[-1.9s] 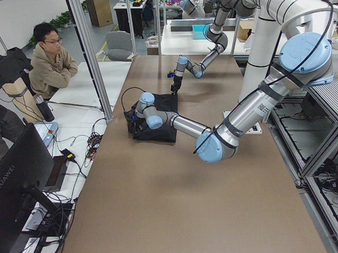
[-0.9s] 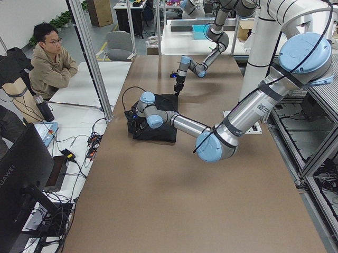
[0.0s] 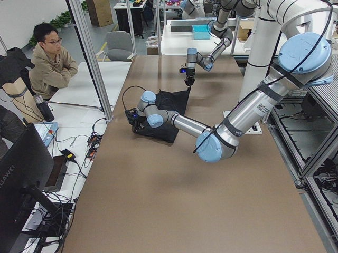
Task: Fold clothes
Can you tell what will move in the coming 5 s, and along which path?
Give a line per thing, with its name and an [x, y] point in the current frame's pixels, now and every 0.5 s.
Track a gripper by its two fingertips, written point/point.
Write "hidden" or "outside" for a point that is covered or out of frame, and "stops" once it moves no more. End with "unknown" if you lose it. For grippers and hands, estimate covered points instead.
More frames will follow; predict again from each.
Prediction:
black T-shirt: [161, 115] [179, 113] [194, 112] [194, 112] [194, 112] [194, 112] [188, 115] [179, 118] [174, 119] [170, 120] [169, 121]
left gripper: [133, 132]/[135, 131] [139, 130]/[142, 128] [146, 128]/[150, 126] [165, 135]/[170, 134] [180, 141]/[185, 140] [179, 140]/[184, 140] [163, 137]/[166, 136] [142, 133]/[144, 132] [135, 129]/[138, 128] [130, 126]/[135, 125] [130, 129]/[135, 128]
right gripper: [189, 89]/[190, 89] [204, 87]/[208, 85] [217, 84]/[222, 82] [204, 86]/[209, 84] [193, 86]/[198, 86] [193, 86]/[198, 86] [191, 86]/[196, 86] [188, 85]/[193, 86] [187, 86]/[191, 87] [186, 88]/[190, 87] [190, 95]/[194, 94]

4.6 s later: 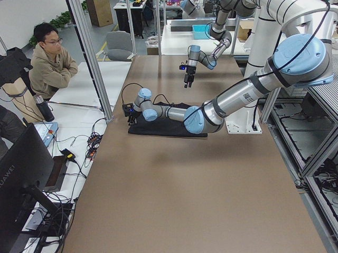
black T-shirt: [169, 121] [169, 121] [169, 121] [169, 121] [169, 121] [169, 121] [169, 121] [169, 121] [171, 120] [174, 119] [178, 117]
left gripper: [129, 125]/[134, 124] [131, 130]/[135, 129] [132, 135]/[137, 134] [134, 138]/[138, 136] [134, 138]/[139, 137] [135, 139]/[139, 137] [135, 139]/[139, 137] [135, 139]/[139, 137] [136, 138]/[139, 137] stops
right gripper: [185, 88]/[190, 87] [192, 97]/[196, 96] [199, 106]/[202, 105] [201, 110]/[205, 109] [201, 111]/[204, 109] [200, 111]/[203, 110] [200, 112]/[202, 111] [199, 112]/[201, 111] [200, 110]/[202, 109] [203, 107]/[205, 107] [206, 105]/[208, 104]

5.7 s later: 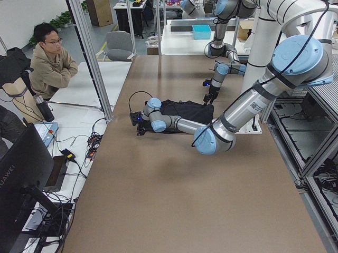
left gripper: [137, 135]/[140, 134] [136, 135]/[140, 134] [136, 135]/[140, 134] [136, 134]/[139, 133] [137, 133]/[139, 132] [137, 133]/[139, 132] [153, 130]/[155, 129] [181, 127]/[184, 125] [200, 128]/[203, 126] [213, 131]/[217, 130] [214, 133]/[218, 131]

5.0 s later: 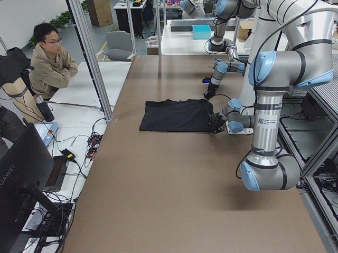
black T-shirt: [178, 116] [178, 116] [178, 116] [173, 115] [169, 115] [165, 114] [163, 115] [161, 115] stops
left gripper: [214, 133]/[218, 131] [215, 132]/[217, 131] [214, 131]/[216, 130] [199, 124]/[201, 123] [185, 117]/[186, 116] [170, 111]/[172, 110] [157, 118]/[159, 117] [144, 126]/[147, 125] [136, 145]/[139, 143] [137, 179]/[138, 177] [137, 213]/[137, 211]
right gripper: [205, 100]/[206, 101] [205, 100]/[206, 100] [204, 99]/[205, 100] [194, 96]/[195, 96] [184, 92]/[185, 93] [174, 89]/[175, 89] [162, 92]/[165, 93] [151, 95]/[155, 96] [146, 91]/[150, 92] [150, 76]/[153, 76] [154, 61]/[157, 60]

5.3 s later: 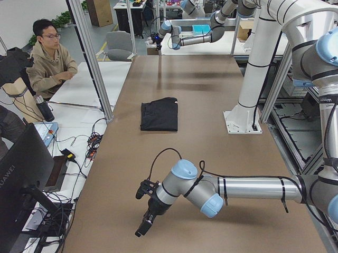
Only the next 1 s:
left gripper: [138, 237]/[136, 234] [141, 245]/[139, 242] [144, 250]/[140, 247]
right gripper: [157, 51]/[160, 50] [160, 47]/[163, 46] [162, 44]/[165, 43]

